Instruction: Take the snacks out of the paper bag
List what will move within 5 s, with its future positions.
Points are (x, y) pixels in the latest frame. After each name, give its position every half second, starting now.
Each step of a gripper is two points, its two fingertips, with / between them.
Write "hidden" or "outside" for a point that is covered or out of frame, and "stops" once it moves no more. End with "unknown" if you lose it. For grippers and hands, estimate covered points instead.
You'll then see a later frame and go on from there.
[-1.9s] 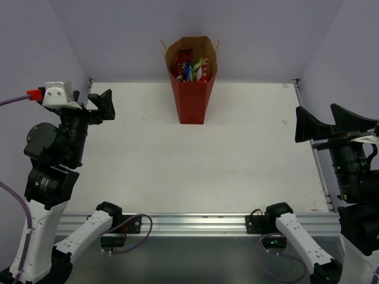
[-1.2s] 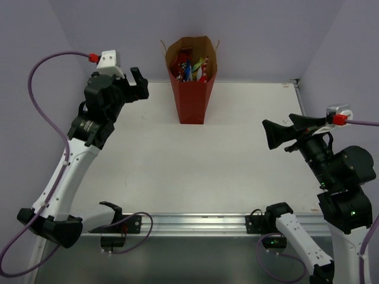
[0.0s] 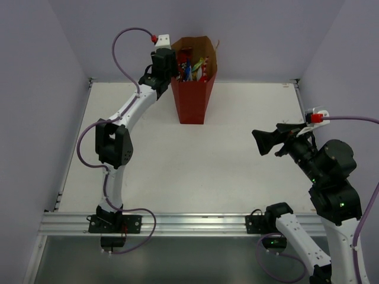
red paper bag: (191, 80) (191, 80) (190, 85) (175, 108) (162, 125) (158, 128) (159, 129) (162, 130) (161, 132) stops
blue Kettle chips bag: (188, 72) (188, 72) (183, 79) (168, 104) (156, 125) (153, 127) (153, 127) (157, 130) stops
colorful red candy bag: (203, 72) (203, 72) (197, 76) (183, 101) (171, 120) (169, 123) (170, 125) (171, 126) stops
red Doritos bag: (182, 70) (182, 70) (177, 79) (160, 106) (148, 126) (145, 129) (146, 129) (149, 130) stops
red Doritos bag: (182, 62) (182, 62) (174, 71) (156, 97) (143, 116) (141, 118) (142, 117) (146, 119) (144, 120) stops
green and yellow snack pack: (196, 68) (196, 68) (188, 73) (171, 96) (159, 114) (157, 117) (158, 118) hidden (159, 122) stops
robot's left gripper: (163, 66)/(172, 65) (167, 65)/(167, 65) (163, 78)/(163, 78) (149, 105)/(149, 105) (133, 130)/(133, 130) (132, 130)/(132, 130) (140, 122)/(140, 122) (147, 125)/(147, 125) (140, 130)/(140, 130) (135, 133)/(138, 133) (131, 128)/(140, 128)
robot's right gripper: (253, 129)/(276, 123) (252, 129)/(275, 123) (251, 129)/(273, 123) (248, 130)/(270, 123) (240, 132)/(259, 124) (212, 128)/(229, 118) (166, 124)/(186, 110) (152, 124)/(173, 112) (147, 121)/(168, 112) (155, 124)/(174, 117) (164, 123)/(172, 121)

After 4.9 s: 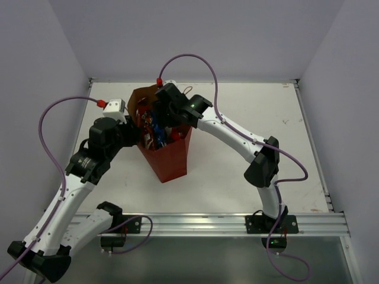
blue Kettle chips bag: (158, 130) (158, 130) (158, 130) (158, 130) (159, 131) (160, 115) (191, 79) (232, 77) (209, 103) (205, 109) (205, 109)
robot's left gripper: (133, 130)/(140, 129) (128, 126)/(139, 126) (119, 123)/(132, 123) (116, 123)/(129, 123) (115, 125)/(129, 125) (113, 126)/(127, 125) (113, 126)/(128, 125) (114, 127)/(130, 126) (115, 128)/(132, 127) stops
robot's right gripper: (161, 124)/(174, 120) (162, 123)/(174, 120) (162, 119)/(175, 116) (154, 116)/(168, 111) (153, 133)/(164, 129) (157, 123)/(157, 123) (191, 55)/(192, 55) (241, 85)/(241, 85) (206, 93)/(208, 94) (216, 99)/(233, 102) (176, 86)/(197, 74)

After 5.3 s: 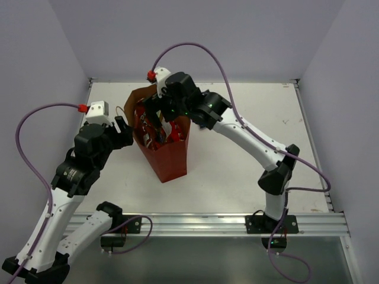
colorful red candy bag: (171, 125) (172, 126) (172, 127) (171, 126) (172, 114) (188, 92) (253, 89) (242, 97) (244, 98) (250, 114) (258, 119)
robot's left gripper: (114, 130)/(131, 128) (112, 134)/(130, 131) (113, 135)/(131, 133) (112, 135)/(130, 133) (114, 135)/(131, 133) (114, 135)/(131, 133) (116, 135)/(134, 133) (118, 135)/(135, 133) (120, 135)/(137, 133) (128, 130)/(145, 128) (128, 128)/(144, 124)
robot's right gripper: (150, 119)/(167, 105) (159, 127)/(177, 116) (162, 127)/(177, 119) (167, 128)/(168, 128) (170, 101)/(170, 101) (186, 75)/(186, 75) (263, 79)/(263, 79) (241, 82)/(241, 82) (257, 99)/(260, 102) (262, 101)/(278, 113) (259, 90)/(277, 100)

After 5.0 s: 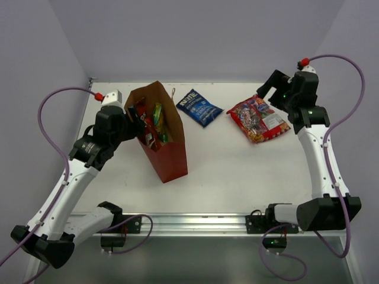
red paper bag: (158, 131) (158, 130) (162, 127) (167, 134) (166, 134) (170, 136) (171, 136) (170, 136) (169, 137) (167, 137) (164, 138)
red Doritos bag: (150, 131) (148, 129) (153, 124) (158, 130) (158, 131) (160, 133) (160, 135) (160, 135) (165, 126) (216, 93) (233, 116)
red Doritos bag: (142, 120) (143, 120) (151, 118) (156, 124) (155, 124) (157, 125) (158, 126) (158, 126) (159, 126) (162, 125) (158, 126)
green and yellow snack pack: (160, 122) (160, 122) (168, 118) (175, 126) (175, 128) (178, 130) (178, 131) (178, 131) (179, 132) (179, 131) (175, 132)
robot's left gripper: (128, 128)/(144, 124) (135, 130)/(137, 130) (142, 119)/(142, 119) (151, 118)/(151, 118) (149, 119)/(149, 119) (150, 121)/(150, 121) (150, 120)/(150, 120) (150, 120)/(150, 120) (150, 119)/(150, 119) (146, 121)/(146, 121) (143, 120)/(143, 120)
robot's right gripper: (259, 90)/(277, 100) (231, 99)/(252, 100) (206, 107)/(225, 100) (157, 117)/(175, 113) (153, 126)/(171, 125) (158, 129)/(175, 129) (160, 131)/(177, 130) (160, 142)/(168, 142) (163, 128)/(163, 128) (217, 77)/(217, 77) (251, 103)/(251, 103)

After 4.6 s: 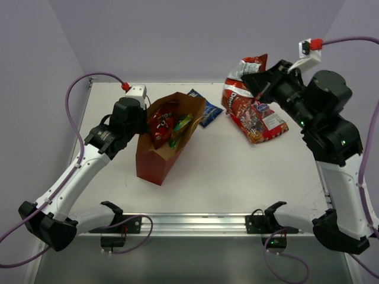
red Doritos bag: (243, 86) (229, 126) (222, 145) (218, 157) (215, 165) stops
red Doritos bag: (162, 125) (157, 127) (155, 127) (155, 127) (156, 128) (157, 129) (158, 130) (159, 131) (159, 132) (163, 126) (170, 106)
green and yellow snack pack: (179, 130) (174, 133) (172, 134) (172, 134) (173, 135) (175, 135) stops
robot's left gripper: (146, 120)/(146, 120) (140, 120)/(140, 120) (134, 119)/(134, 119) (137, 119)/(137, 119) (141, 120)/(141, 120) (143, 119)/(143, 119) stops
robot's right gripper: (243, 75)/(243, 75) (234, 122)/(234, 122) (204, 139)/(204, 139) (215, 140)/(228, 142) (193, 96)/(209, 96) (160, 115)/(175, 119) (153, 121)/(168, 126) (151, 118)/(165, 125) (156, 121)/(157, 121) (162, 116)/(162, 116) (163, 89)/(163, 89)

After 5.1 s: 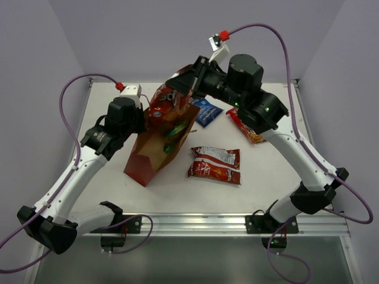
red paper bag: (159, 140) (157, 137) (154, 136) (151, 137) (148, 137) (148, 137) (153, 137) (157, 137) (158, 139) (158, 140) (163, 143)
red Doritos bag: (171, 99) (220, 109) (230, 120) (219, 132) (212, 143) (211, 138) (210, 134) stops
green and yellow snack pack: (175, 137) (173, 136) (172, 135) (167, 134) (161, 132) (160, 131) (165, 131) (169, 132) (172, 134) (172, 135) (174, 136)
robot's left gripper: (144, 120)/(144, 120) (144, 120)/(144, 120) (137, 118)/(137, 118) (127, 116)/(127, 116) (128, 117)/(128, 117) (128, 117)/(128, 117) (132, 117)/(132, 117) (138, 117)/(138, 117) (141, 117)/(141, 117) (141, 116)/(141, 116) (145, 119)/(145, 119)
robot's right gripper: (168, 81)/(168, 81) (232, 65)/(232, 65) (230, 113)/(230, 113) (206, 112)/(206, 112) (224, 157)/(224, 157) (229, 153)/(229, 153) (226, 135)/(233, 137) (221, 107)/(238, 109) (172, 107)/(188, 106) (160, 134)/(176, 135) (165, 138)/(182, 141)

